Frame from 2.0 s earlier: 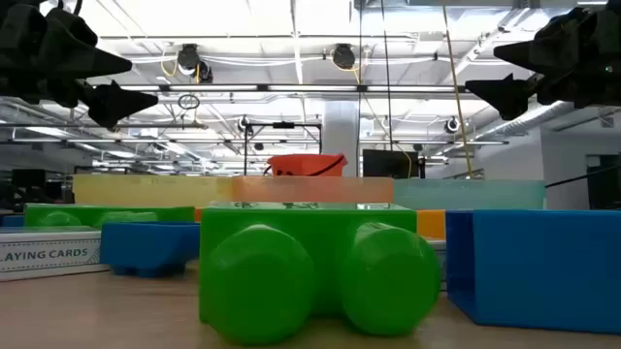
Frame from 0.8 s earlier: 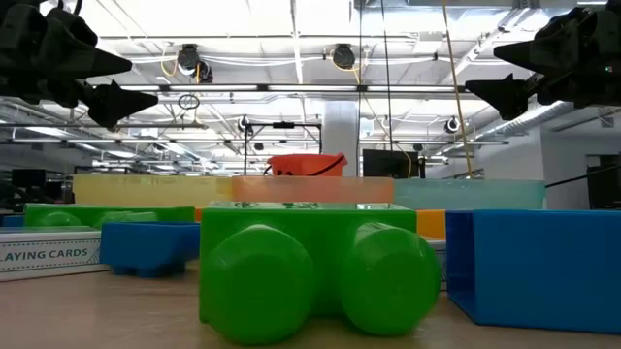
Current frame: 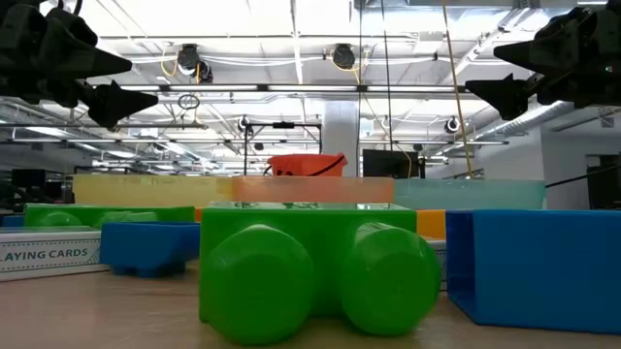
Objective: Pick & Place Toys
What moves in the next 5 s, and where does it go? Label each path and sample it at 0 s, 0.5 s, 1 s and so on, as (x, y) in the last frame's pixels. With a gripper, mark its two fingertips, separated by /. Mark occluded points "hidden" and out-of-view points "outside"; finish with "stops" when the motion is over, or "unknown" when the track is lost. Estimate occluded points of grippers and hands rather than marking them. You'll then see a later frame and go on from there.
robot's right gripper: (494, 66)/(471, 94) (494, 66)/(471, 94) (494, 66)/(471, 94) (494, 66)/(471, 94) (498, 38)/(472, 74) (504, 10)/(474, 62) outside outside outside/(608, 103) outside outside

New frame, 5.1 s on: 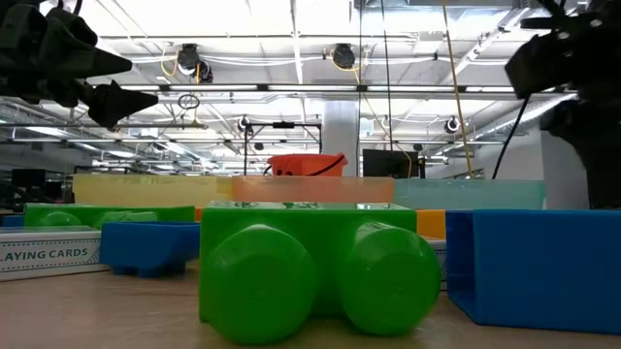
robot's right gripper: outside/(605, 193) outside/(567, 239) (591, 212)/(542, 210) (619, 218)/(565, 220) (553, 191)/(512, 210) (500, 186)/(481, 203) (506, 198)/(495, 222) (513, 137)/(479, 190) outside/(553, 204) (619, 208)/(545, 207) outside/(569, 240)

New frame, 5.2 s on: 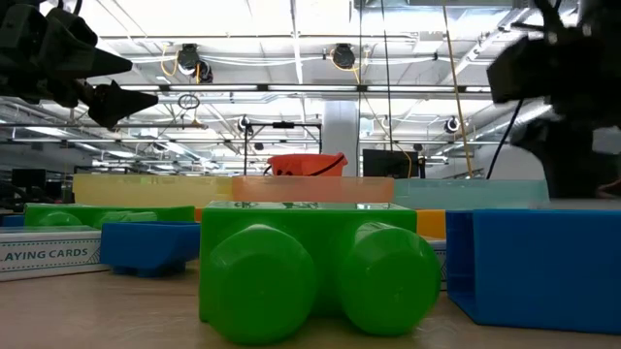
white playing card box: (586, 210) (501, 182) (434, 160) hidden hidden hidden hidden hidden hidden hidden hidden
robot's left gripper: (158, 100)/(132, 66) (158, 100)/(132, 66) (158, 100)/(132, 66) (158, 100)/(132, 66) (158, 100)/(132, 66) (158, 100)/(132, 66) (159, 63)/(127, 13) (160, 62)/(137, 6) (172, 46)/outside (50, 130)/(18, 65) outside
robot's right gripper: (617, 206)/(566, 211) (493, 98)/(488, 121) (428, 176)/(441, 178) (411, 217)/(427, 216) (406, 199)/(423, 201) (420, 93)/(417, 119) outside/(480, 10) (525, 32)/(523, 33) (529, 30)/(526, 32) (528, 33)/(528, 34) (547, 25)/(545, 26)

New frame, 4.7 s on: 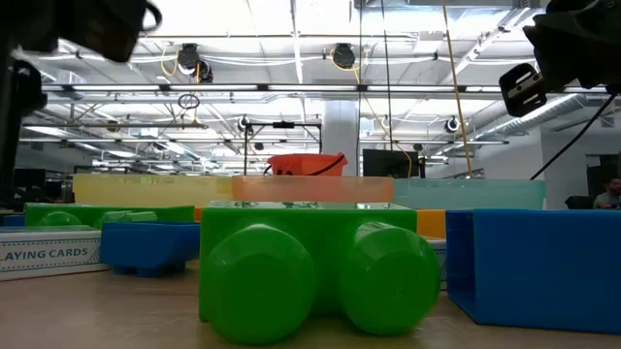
white playing card box: (47, 254) (44, 252) (104, 182) (238, 37) (319, 54) (321, 78) (315, 84) (319, 85) (325, 83) (357, 80) (406, 161)
robot's left gripper: outside outside (23, 205)/(20, 187) (242, 47)/(261, 7) (317, 77)/(329, 84) (305, 85)/(313, 104) (303, 85)/(312, 104) (308, 84)/(318, 102) (308, 82)/(327, 96) (301, 63)/(324, 59) (283, 32)/outside
robot's right gripper: (530, 34)/(528, 35) (547, 25)/(546, 26) (546, 25)/(546, 26) (501, 54)/(500, 56) (450, 20)/(434, 62) (346, 58)/(353, 98) (338, 47)/(344, 86) (333, 67)/(339, 94) (330, 76)/(331, 83) (379, 80)/(379, 82) (424, 164)/(425, 163)

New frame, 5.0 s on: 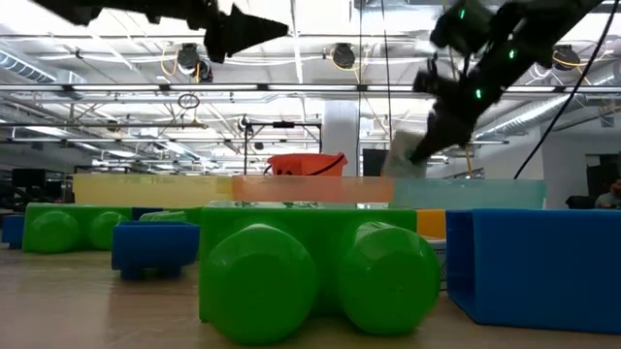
white playing card box: (406, 160) (406, 175) (408, 186) (411, 192) hidden hidden hidden hidden hidden hidden hidden
green two-stud toy block: (316, 271) (316, 271) (316, 271) (316, 271) (316, 271) (316, 271) (319, 273) (322, 275) (326, 277) stops
robot's left gripper: (287, 28)/outside (277, 49)/outside (277, 53)/(281, 5) (276, 55)/(281, 8) (276, 55)/(281, 8) (276, 55)/(281, 6) (279, 48)/outside (302, 115)/(307, 67) (288, 232)/(291, 229) (257, 217)/(268, 235) (309, 196)/(308, 205)
robot's right gripper: (422, 158)/(422, 157) (419, 178)/(418, 177) (416, 191)/(413, 186) (420, 183)/(416, 169) (425, 186)/(424, 172) (416, 135)/(415, 141) (464, 40)/(440, 69) (478, 22)/(450, 55) (500, 8)/(464, 44) (507, 1)/(469, 40) (508, 1)/(469, 40)

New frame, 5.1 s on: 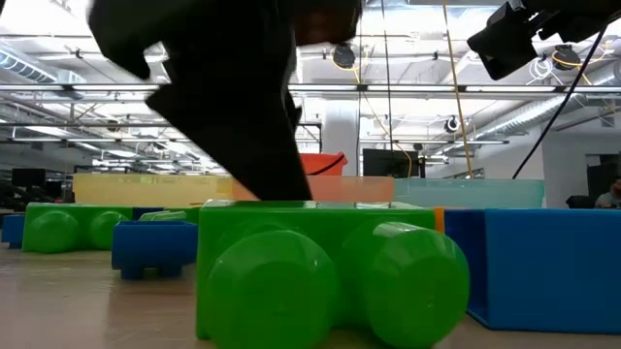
white playing card box: hidden hidden (370, 96) (371, 79) (372, 87) (386, 82) (410, 73) (414, 106) (412, 150) (411, 177) hidden
robot's left gripper: (311, 209)/(312, 220) (306, 259)/(305, 276) (328, 166)/(321, 180) (363, 66)/(362, 97) (363, 83)/(364, 110) (371, 76)/(385, 103) (366, 58)/(377, 47) (302, 59)/(311, 33) (302, 60)/(310, 36) (300, 65)/(309, 41) (300, 64)/(309, 41)
robot's right gripper: (508, 1)/(469, 40) (510, 3)/(470, 41) outside/(467, 37) (436, 64)/(431, 93) (372, 76)/(375, 101) (387, 68)/(386, 72) (408, 75)/(408, 77) (414, 113)/(414, 113) (416, 176)/(416, 173) (417, 188)/(415, 180) (413, 190)/(414, 180)

